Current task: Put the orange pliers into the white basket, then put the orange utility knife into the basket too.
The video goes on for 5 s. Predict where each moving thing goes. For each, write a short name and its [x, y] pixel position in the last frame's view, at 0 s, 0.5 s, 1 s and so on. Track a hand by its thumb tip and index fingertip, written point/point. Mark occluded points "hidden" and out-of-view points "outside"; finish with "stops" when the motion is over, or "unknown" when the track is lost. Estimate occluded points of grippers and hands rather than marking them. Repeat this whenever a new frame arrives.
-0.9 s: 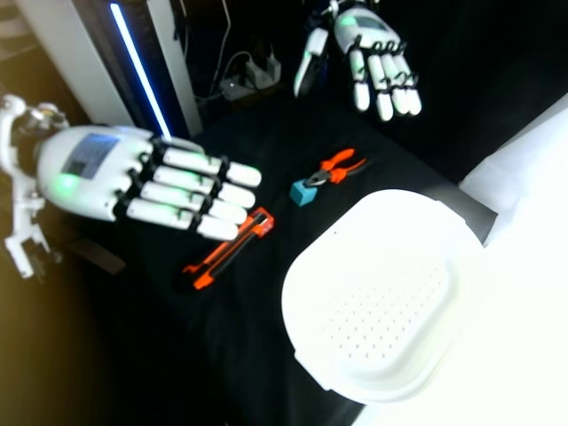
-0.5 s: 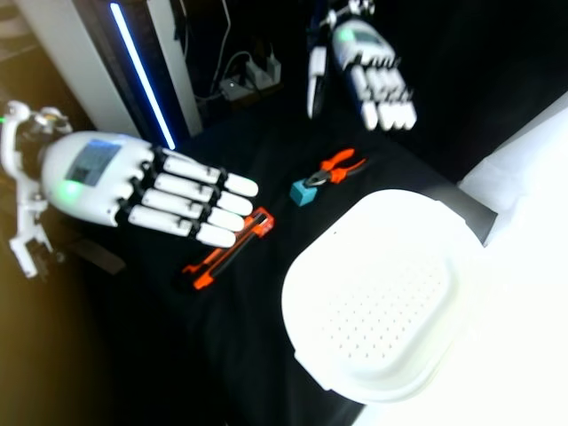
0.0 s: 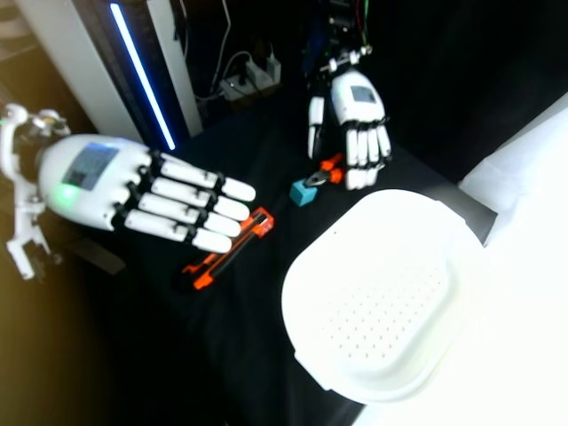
orange pliers: [335, 171] [346, 138] [360, 157] [377, 212] [393, 257] [403, 264] [400, 263] [394, 260] stops
orange and black utility knife: [222, 254] [222, 254] [222, 254] [222, 254] [222, 254] [222, 254] [210, 249] [216, 193] [278, 228] [318, 254] [323, 263]
white basket: [384, 296] [384, 296] [384, 296] [384, 296] [384, 296] [384, 296] [379, 292] [374, 289] stops
blue cube: [303, 193] [301, 193] [300, 193] [300, 193] [300, 193] [300, 193] [292, 197] [287, 199] hidden hidden hidden
red cube: [261, 222] [261, 222] [261, 222] [261, 222] [261, 222] hidden [250, 221] [254, 212] stops
left robot hand: [191, 169]/[253, 194] [192, 167]/[254, 192] [194, 167]/[254, 192] [196, 168]/[255, 192] [202, 176]/[259, 196] [227, 211]/[273, 219] [214, 227]/[253, 238] [222, 178]/[273, 166] [287, 205]/[331, 201] [342, 218]/[391, 216] [364, 213]/[428, 208]
right robot hand: [311, 156]/[351, 186] [329, 137]/[367, 152] [342, 153]/[385, 174] [353, 194]/[406, 232] [360, 211]/[422, 259] [356, 137]/[417, 159] [353, 101]/[405, 114] [352, 96]/[402, 107] [348, 100]/[397, 113] stops

